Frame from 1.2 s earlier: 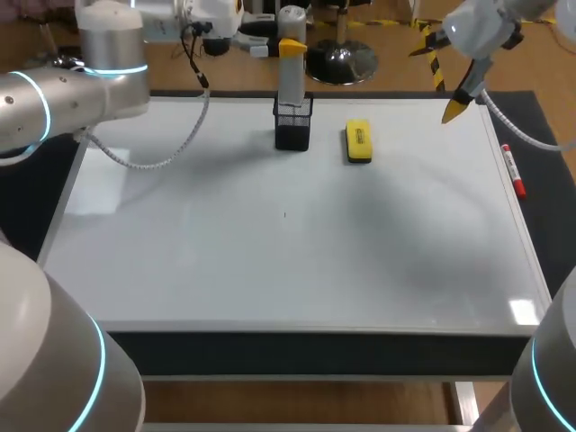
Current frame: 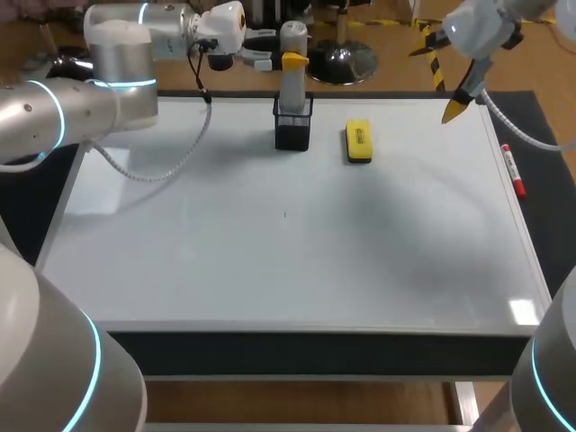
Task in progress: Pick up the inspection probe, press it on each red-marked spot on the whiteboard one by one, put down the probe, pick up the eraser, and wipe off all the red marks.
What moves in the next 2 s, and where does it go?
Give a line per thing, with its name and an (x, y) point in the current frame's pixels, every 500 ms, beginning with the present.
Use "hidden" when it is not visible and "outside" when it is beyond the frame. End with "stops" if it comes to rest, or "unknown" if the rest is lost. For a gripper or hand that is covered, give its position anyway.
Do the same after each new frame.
gray cylindrical inspection probe: (292, 69) (293, 79) (293, 89) (294, 95) (294, 97)
robot's left gripper: (304, 47) (304, 58) (303, 69) (304, 76) (304, 78)

